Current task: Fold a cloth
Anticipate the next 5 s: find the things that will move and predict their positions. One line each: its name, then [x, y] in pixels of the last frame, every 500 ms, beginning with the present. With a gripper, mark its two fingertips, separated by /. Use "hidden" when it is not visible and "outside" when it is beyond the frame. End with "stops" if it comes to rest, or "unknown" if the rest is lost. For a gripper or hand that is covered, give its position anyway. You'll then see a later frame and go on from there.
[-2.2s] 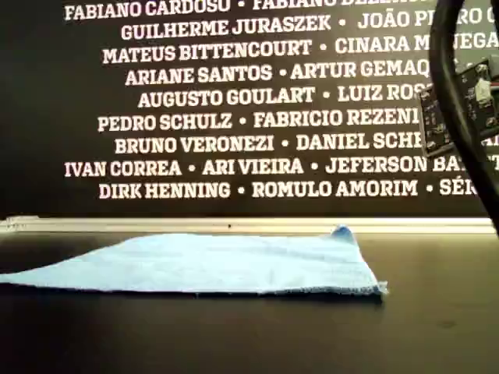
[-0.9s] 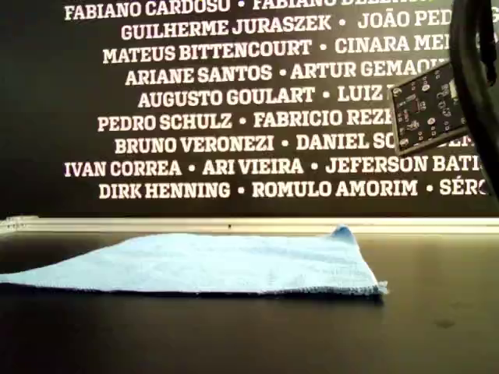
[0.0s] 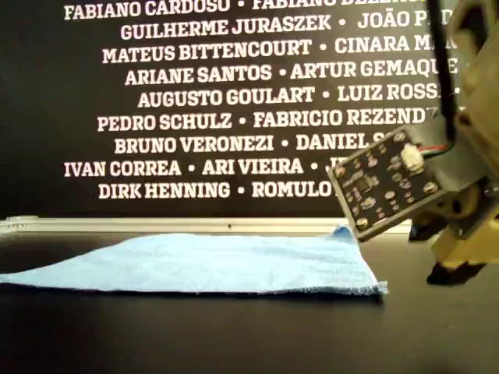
light blue cloth: [214, 265] [214, 265] [214, 265] [214, 265] [214, 265] [211, 267] [207, 270] [203, 273] [209, 257] [213, 247] [215, 242]
left gripper: outside outside outside outside [23, 282]/[28, 266] outside outside outside outside [87, 243]/[92, 239] [105, 231]/[110, 227]
right gripper: [435, 281]/[414, 238] [413, 296]/[395, 262] [396, 302]/[382, 273] [386, 298]/[374, 275] [376, 294]/[366, 277] [377, 285]/[369, 272] [381, 275]/[374, 265] [385, 265]/[380, 258] [353, 234]/[349, 228] [332, 210]/[329, 205] [332, 195]/[329, 191]

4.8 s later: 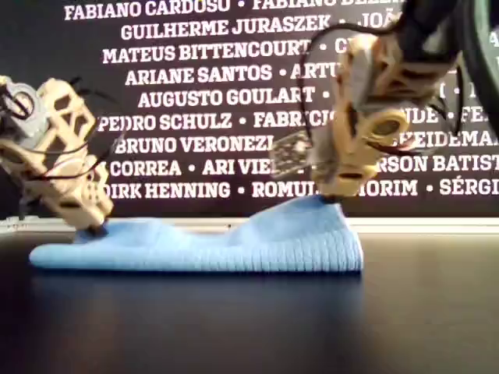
light blue cloth: [213, 246] [218, 237] [216, 242] [214, 248] [212, 252] stops
left gripper: [101, 235]/[105, 231] [111, 225]/[116, 221] [108, 230]/[117, 219] [106, 236]/[117, 217] [104, 240]/[118, 216] outside outside outside outside outside [16, 259]/[35, 220]
right gripper: [328, 202]/[325, 198] [337, 184]/[334, 180] [344, 184]/[339, 179] [352, 184]/[344, 179] [358, 184]/[349, 178] outside [447, 76]/[437, 69] [447, 104]/[437, 97] [448, 150]/[437, 143] [427, 214]/[418, 207] [364, 238]/[356, 233]

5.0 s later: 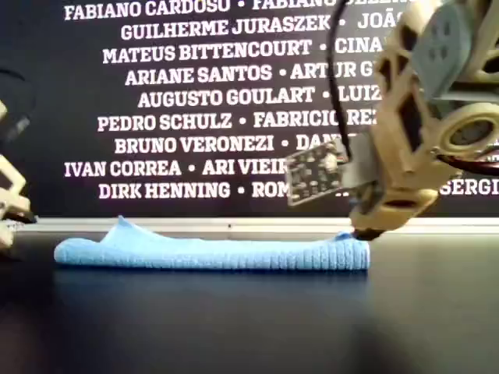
light blue cloth: [212, 252] [212, 252] [212, 252] [214, 252] [214, 253] [213, 254] [207, 255] [202, 261] [199, 273] [198, 278] [198, 280]
left gripper: [16, 259]/[35, 220] [38, 265]/[57, 225] [60, 265]/[76, 225] [77, 263]/[89, 226] [78, 263]/[89, 242] [71, 261]/[76, 250] [30, 251]/[36, 240] [8, 247]/[14, 236] [2, 255]/[11, 234] outside outside
right gripper: [364, 238]/[356, 233] [357, 252]/[350, 240] [347, 266]/[338, 245] [341, 272]/[331, 247] [338, 271]/[331, 256] [343, 269]/[339, 261] [364, 261]/[359, 253] [378, 273]/[373, 264] [387, 284]/[380, 272] [393, 267]/[375, 235] [402, 216]/[388, 201]

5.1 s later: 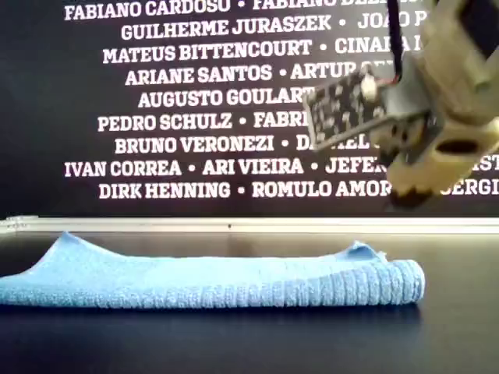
right gripper: [405, 205]/[391, 195] [402, 70]/[390, 64] [405, 78]/[394, 71] [415, 134]/[405, 127] [430, 153]/[419, 146] [426, 127]/[414, 120] [426, 186]/[411, 166] [423, 306]/[398, 256] [409, 300]/[392, 261] [409, 300]/[397, 282] [369, 268]/[361, 258]

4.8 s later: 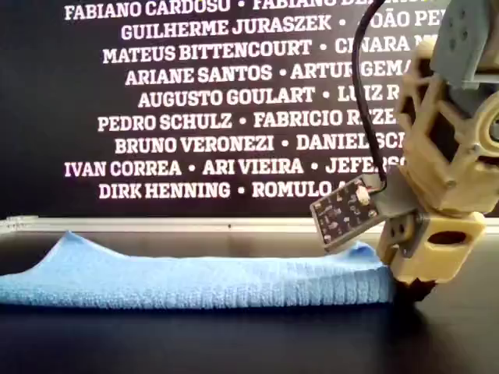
light blue cloth: [200, 280] [173, 271] [149, 264] [123, 262] [114, 268] [109, 271] stops
right gripper: [409, 300]/[400, 288] [310, 221]/[302, 212] [199, 174]/[190, 167] [83, 198]/[73, 192] [73, 216]/[63, 210] [128, 205]/[117, 198] [249, 163]/[238, 153] outside outside outside outside

